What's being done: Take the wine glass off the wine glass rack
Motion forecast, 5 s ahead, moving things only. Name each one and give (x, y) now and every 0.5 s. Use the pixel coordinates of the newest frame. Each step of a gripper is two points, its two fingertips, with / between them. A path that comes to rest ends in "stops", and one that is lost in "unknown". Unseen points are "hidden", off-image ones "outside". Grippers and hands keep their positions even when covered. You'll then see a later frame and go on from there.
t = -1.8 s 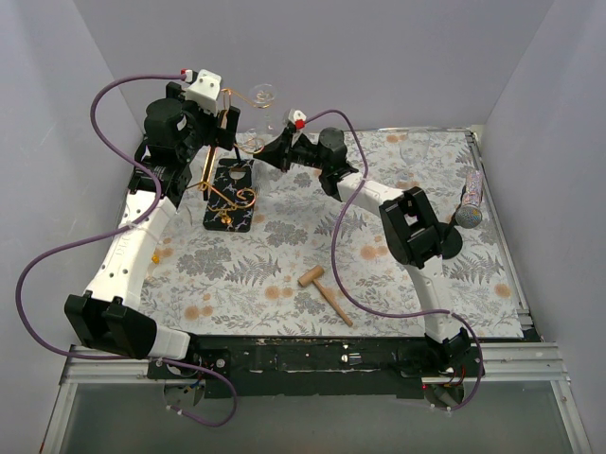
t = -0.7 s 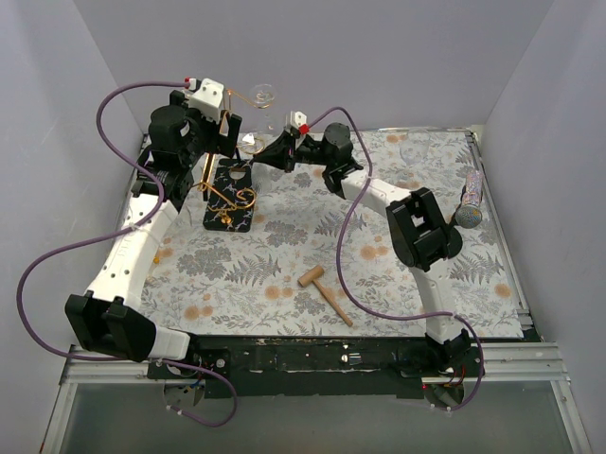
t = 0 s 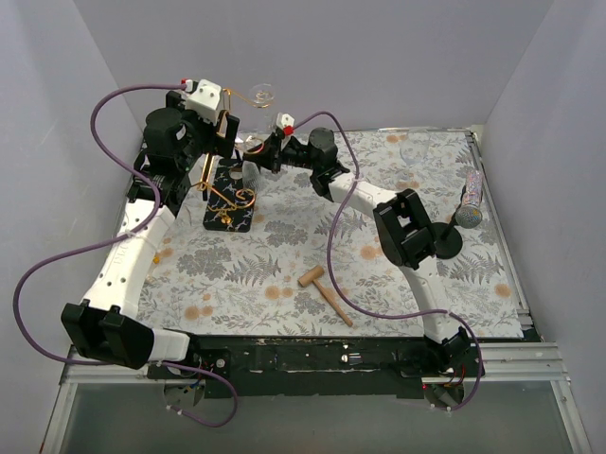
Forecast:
clear champagne flute: (251, 167) (252, 160) (283, 160) (314, 161) (329, 170) (331, 186) (332, 193) (346, 188) (338, 170) (330, 160) (329, 157)
robot's left gripper: (194, 112)/(233, 128) (195, 115)/(233, 131) (203, 115)/(240, 133) (257, 110)/(277, 144) (292, 122)/(305, 151) (307, 132)/(314, 152) (313, 141)/(315, 149) (313, 145)/(314, 146) (297, 139)/(298, 140) (290, 143)/(290, 144) (294, 149)/(295, 149)
robot's right gripper: (244, 154)/(244, 154) (249, 139)/(249, 139) (272, 139)/(272, 139) (308, 136)/(308, 136) (343, 144)/(343, 144) (326, 162)/(326, 162) (319, 167)/(319, 167) (318, 168)/(321, 160) (356, 131)/(372, 107) (346, 173)/(356, 141) (326, 178)/(336, 141)

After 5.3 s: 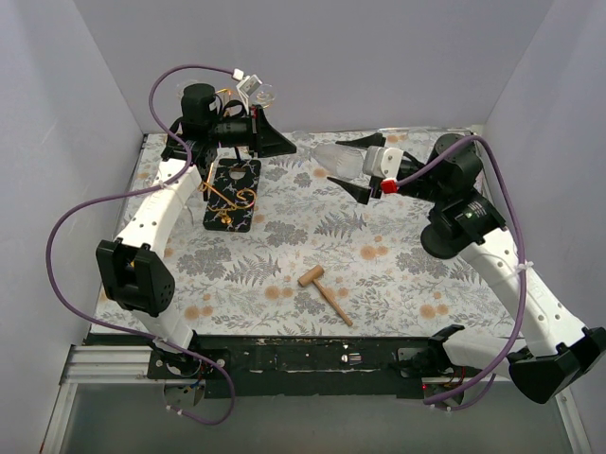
clear champagne flute: (330, 157) (345, 147) (362, 136) (379, 127) (386, 155) (390, 172) (392, 180) stops
robot's left gripper: (296, 148)/(297, 149) (296, 149)/(297, 149) (291, 143)/(300, 148) (273, 113)/(290, 120) (269, 116)/(288, 125) (270, 119)/(288, 127) (271, 121)/(289, 130) (271, 121)/(290, 130) (250, 79)/(275, 95) (74, 127)/(111, 125) (110, 199)/(140, 208)
robot's right gripper: (326, 175)/(335, 143) (320, 169)/(328, 136) (317, 162)/(325, 134) (363, 131)/(377, 114) (373, 158)/(386, 146) (384, 181)/(397, 170) (380, 178)/(396, 167) (378, 176)/(399, 165) (382, 128)/(407, 113) (348, 130)/(366, 109) (311, 156)/(323, 135)

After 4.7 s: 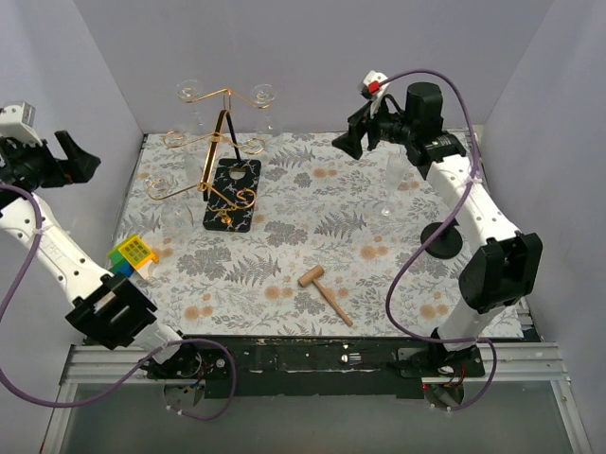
robot's left gripper: (64, 160)/(100, 158) (124, 207)/(152, 217) (155, 202)/(176, 217) (175, 201)/(192, 219) (163, 220)/(185, 234) (128, 200)/(161, 210) (127, 206)/(157, 222) (164, 201)/(183, 217) (167, 196)/(185, 206) (170, 195)/(183, 202) (174, 198)/(181, 202)
robot's right gripper: (332, 141)/(348, 119) (307, 156)/(318, 137) (304, 166)/(315, 146) (292, 179)/(301, 157) (289, 171)/(298, 151) (281, 144)/(291, 128) (282, 144)/(293, 130) (296, 142)/(307, 125) (303, 157)/(313, 143) (303, 152)/(313, 138) (301, 157)/(311, 144)

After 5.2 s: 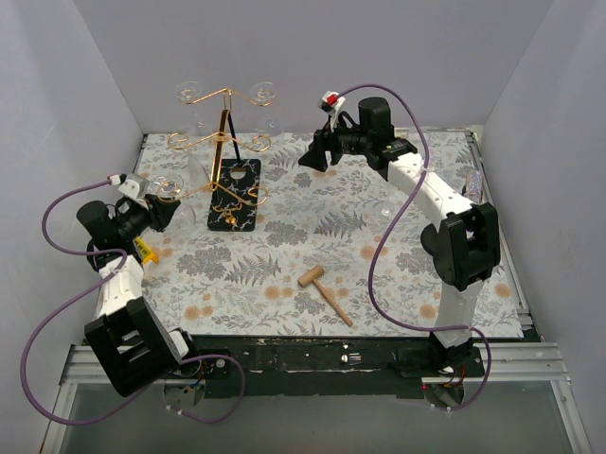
robot's right gripper: (299, 160)/(309, 147) (299, 160)/(309, 146) (295, 164)/(305, 150) (288, 168)/(298, 153) (286, 170)/(295, 154) (280, 178)/(289, 163) (279, 179)/(288, 163) (275, 183)/(285, 166) (275, 183)/(285, 166) (272, 185)/(282, 168) (270, 187)/(280, 170)

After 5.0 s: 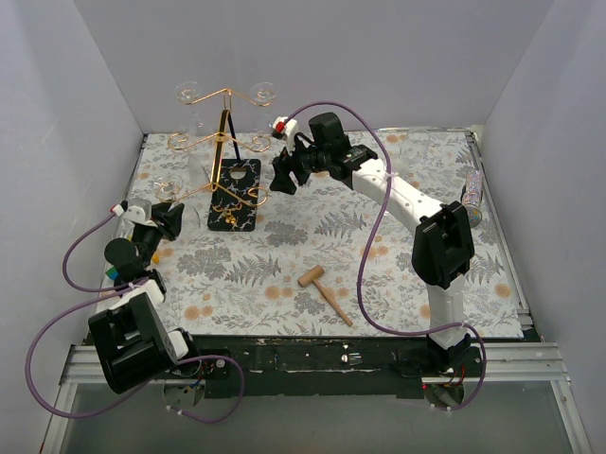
robot's left gripper: (172, 200)/(183, 203) (176, 197)/(180, 198) (170, 197)/(174, 198) (176, 198)/(180, 200) (185, 199)/(189, 200) (184, 194)/(188, 195) (182, 191)/(186, 193) (185, 193)/(189, 194) (180, 189)/(184, 191) (184, 196)/(188, 198) (191, 195)/(195, 196)
robot's right gripper: (270, 187)/(280, 170) (268, 189)/(278, 171) (271, 194)/(281, 177) (271, 196)/(282, 179) (270, 197)/(280, 180) (266, 195)/(277, 177) (266, 196)/(277, 178) (266, 197)/(277, 179) (266, 196)/(277, 178) (262, 197)/(272, 178) (258, 205)/(267, 186)

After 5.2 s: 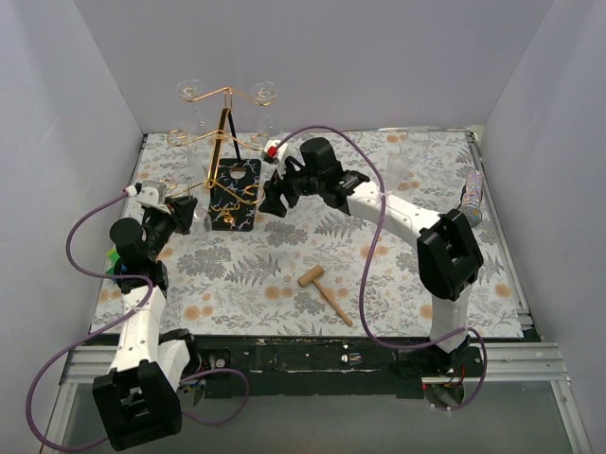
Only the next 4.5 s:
clear round-bowled wine glass: (189, 210) (186, 212) (178, 215) (171, 221) (182, 239) (212, 258) (228, 265) stops
robot's left gripper: (191, 196)/(195, 197) (185, 198)/(189, 199) (177, 197)/(181, 196) (154, 199)/(158, 198) (173, 223)/(176, 220) (212, 243)/(214, 240) (229, 252)/(229, 248) (232, 259)/(232, 255) stops
robot's right gripper: (259, 208)/(268, 190) (262, 211)/(271, 192) (261, 211)/(271, 191) (265, 208)/(276, 185) (290, 214)/(299, 183) (309, 259)/(306, 227) (283, 277)/(276, 249) (255, 274)/(247, 246) (248, 285)/(235, 257) (240, 286)/(226, 260)

